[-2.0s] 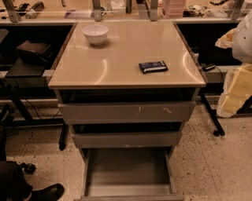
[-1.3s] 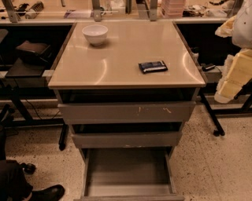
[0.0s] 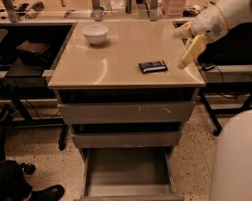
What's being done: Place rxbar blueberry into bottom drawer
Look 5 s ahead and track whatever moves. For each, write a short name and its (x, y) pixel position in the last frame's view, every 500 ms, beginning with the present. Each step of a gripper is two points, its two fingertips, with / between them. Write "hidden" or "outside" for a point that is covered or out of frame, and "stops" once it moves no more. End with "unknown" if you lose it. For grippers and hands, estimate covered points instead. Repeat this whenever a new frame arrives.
robot gripper with yellow fingers: (180, 66)/(172, 35) (169, 48)/(171, 18) (170, 46)/(174, 15) (165, 46)/(174, 18) (161, 47)/(175, 22) (163, 53)/(179, 26) (160, 57)/(175, 32) (151, 67)/(167, 43) (148, 71)/(164, 49) (148, 73)/(161, 53) (146, 73)/(157, 57)

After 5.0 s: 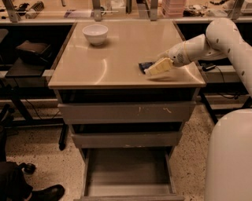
dark blue snack bar: (153, 67) (153, 66) (152, 66) (152, 67) (155, 70) (170, 77) (178, 85) (173, 100) (167, 116) (163, 123) (154, 138)
robot gripper with yellow fingers: (146, 73)/(157, 57) (146, 69)/(153, 60) (146, 68)/(151, 62) (146, 68)/(150, 62) (149, 71)/(152, 65) (163, 77)/(166, 71) (171, 85)/(174, 80) (166, 102)/(169, 96) (161, 118)/(165, 111) (157, 125)/(161, 120) (148, 139)/(153, 134)

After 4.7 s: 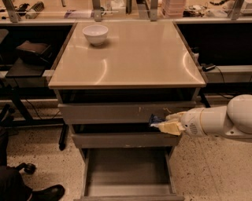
dark blue snack bar: (163, 123) (149, 145) (140, 159) (135, 165) (137, 164) (138, 163) (137, 164) (136, 166) (135, 168) (136, 170) (137, 171)
robot gripper with yellow fingers: (157, 125)/(161, 120) (144, 146)/(149, 142) (135, 160)/(140, 155) (131, 166)/(135, 162) (132, 164)/(137, 161) (133, 163)/(138, 160) (132, 164)/(138, 161) (131, 166)/(137, 163) (131, 168)/(136, 165) (132, 169)/(137, 166) (133, 170)/(138, 168)

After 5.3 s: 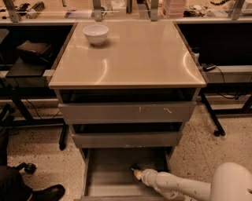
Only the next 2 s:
robot gripper with yellow fingers: (134, 171)/(139, 168) (134, 171)/(139, 168) (133, 172)/(140, 168) (131, 173)/(143, 169) (127, 174)/(145, 170)

